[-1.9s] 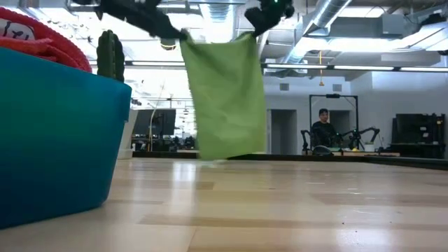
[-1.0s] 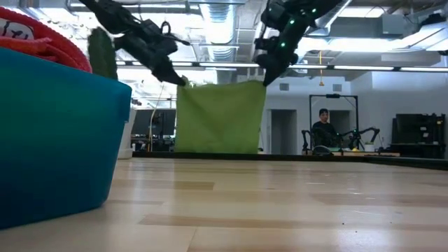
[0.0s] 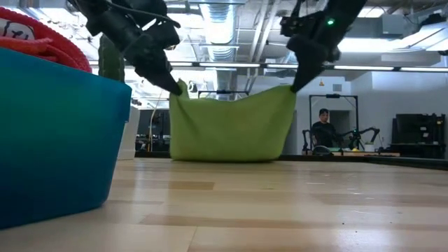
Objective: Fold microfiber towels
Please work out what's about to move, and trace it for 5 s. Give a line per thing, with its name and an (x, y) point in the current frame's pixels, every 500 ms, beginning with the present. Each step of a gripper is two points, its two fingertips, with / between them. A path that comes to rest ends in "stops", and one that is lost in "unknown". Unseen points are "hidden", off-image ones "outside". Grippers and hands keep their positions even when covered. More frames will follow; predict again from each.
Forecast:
green microfiber towel: (231, 127) (233, 128) (228, 131) (225, 136) (221, 141) (228, 142) (227, 146) (233, 150) (235, 155) (230, 158) (230, 158)
robot's left gripper: (182, 93)/(182, 93) (162, 105)/(162, 105) (160, 104)/(160, 104) (165, 115)/(165, 115) (171, 115)/(171, 115) (175, 126)/(175, 126) (177, 127)/(177, 127) (176, 126)/(176, 126) (173, 126)/(176, 128) (184, 124)/(182, 127) (192, 143)/(191, 146)
robot's right gripper: (293, 91)/(293, 91) (316, 97)/(316, 97) (305, 101)/(305, 101) (284, 108)/(284, 108) (283, 130)/(283, 130) (287, 119)/(287, 119) (285, 131)/(285, 131) (285, 132)/(285, 132) (283, 132)/(285, 131) (278, 134)/(285, 132) (278, 134)/(285, 131)

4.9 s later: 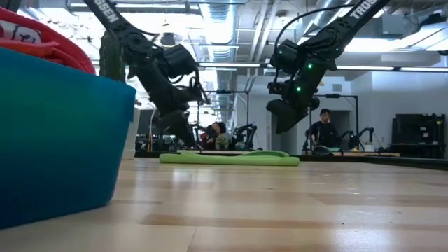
green microfiber towel: (230, 158) (230, 158) (230, 158) (230, 158) (230, 158) (229, 158) (227, 158) (221, 158) (219, 158) (218, 157) (217, 155)
robot's left gripper: (194, 140)/(193, 142) (189, 155)/(188, 158) (189, 154)/(189, 154) (189, 150)/(189, 151) (188, 152)/(187, 157) (185, 156)/(185, 158) (183, 151)/(183, 151) (178, 147)/(178, 147) (178, 148)/(178, 149) (177, 146)/(177, 150) (180, 147)/(180, 147)

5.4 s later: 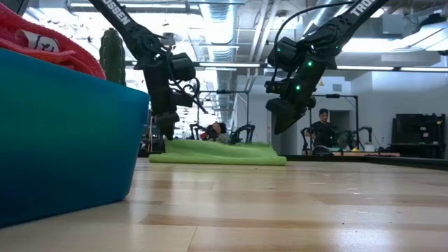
green microfiber towel: (216, 153) (216, 156) (216, 157) (216, 157) (216, 157) (216, 157) (217, 156) (219, 134) (224, 112) (229, 121) (228, 131)
robot's left gripper: (171, 138)/(171, 138) (173, 146)/(174, 147) (171, 123)/(173, 127) (161, 147)/(158, 147) (155, 158)/(150, 162) (157, 158)/(152, 162) (157, 160)/(156, 160) (159, 128)/(159, 128) (169, 80)/(169, 80) (175, 94)/(175, 94) (154, 125)/(154, 125)
robot's right gripper: (276, 134)/(281, 132) (276, 134)/(281, 132) (271, 136)/(276, 135) (269, 136)/(272, 136) (279, 152)/(279, 150) (278, 156)/(277, 154) (280, 174)/(280, 171) (281, 117)/(281, 117) (281, 80)/(281, 80) (283, 90)/(283, 90) (294, 118)/(294, 118)

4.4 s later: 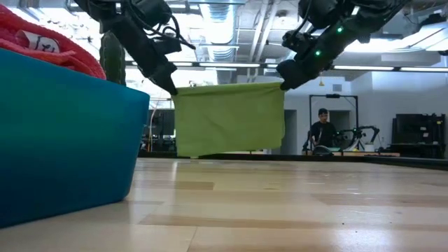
green microfiber towel: (229, 119) (228, 129) (228, 139) (230, 148) (236, 155) (238, 158) (238, 158) (239, 159) (240, 159) (237, 159) (236, 159)
robot's left gripper: (176, 93)/(176, 93) (155, 125)/(155, 125) (163, 120)/(163, 120) (168, 139)/(168, 139) (172, 138)/(173, 141) (192, 112)/(195, 112) (194, 147)/(195, 148) (193, 157)/(194, 157) (204, 125)/(205, 126) (195, 157)/(197, 158) (201, 140)/(202, 140)
robot's right gripper: (283, 89)/(283, 89) (291, 113)/(292, 113) (294, 137)/(294, 137) (295, 145)/(295, 145) (297, 148)/(300, 147) (287, 133)/(294, 133) (295, 151)/(299, 151) (297, 168)/(300, 167) (287, 131)/(290, 131) (286, 169)/(289, 168) (276, 124)/(279, 125)

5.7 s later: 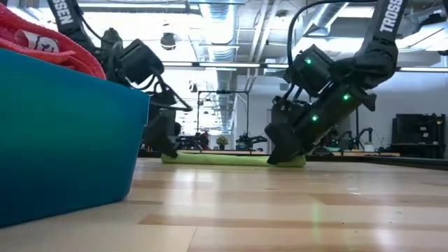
green microfiber towel: (234, 160) (234, 160) (234, 160) (239, 160) (251, 162) (260, 163) stops
robot's left gripper: (176, 154)/(176, 154) (180, 145)/(180, 145) (175, 154)/(175, 154) (172, 167)/(172, 167) (175, 145)/(175, 145) (231, 98)/(231, 97) (263, 146)/(263, 146) (251, 166)/(251, 166) (247, 171)/(247, 171) (247, 172)/(247, 172) (250, 174)/(250, 174)
robot's right gripper: (270, 166)/(273, 165) (264, 134)/(266, 134) (270, 165)/(273, 164) (284, 172)/(286, 171) (299, 173)/(302, 171) (297, 136)/(300, 137) (322, 141)/(325, 141) (336, 139)/(338, 138) (339, 168)/(334, 157) (339, 179)/(336, 172) (333, 166)/(331, 164)

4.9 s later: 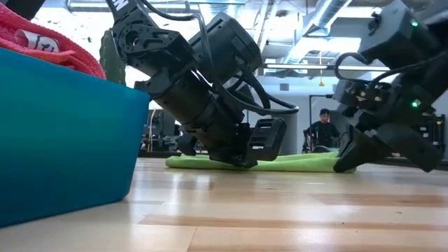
green microfiber towel: (260, 162) (252, 155) (246, 151) (243, 151) (240, 151) (230, 148) (221, 146) (219, 148) (215, 151) (211, 155) (210, 155)
robot's left gripper: (249, 174)/(249, 174) (252, 174)/(252, 174) (264, 172)/(264, 172) (267, 132)/(267, 132) (261, 157)/(261, 157) (223, 118)/(223, 118) (168, 158)/(168, 158) (179, 170)/(179, 170) (185, 170)/(185, 170) stops
robot's right gripper: (337, 172)/(337, 171) (287, 127)/(286, 126) (259, 126)/(259, 125) (254, 121)/(253, 120) (250, 112)/(249, 111) (247, 108)/(247, 107) (237, 90)/(237, 90) (234, 85)/(233, 85) (201, 104)/(201, 103) (197, 127)/(197, 125) (193, 123)/(191, 115)

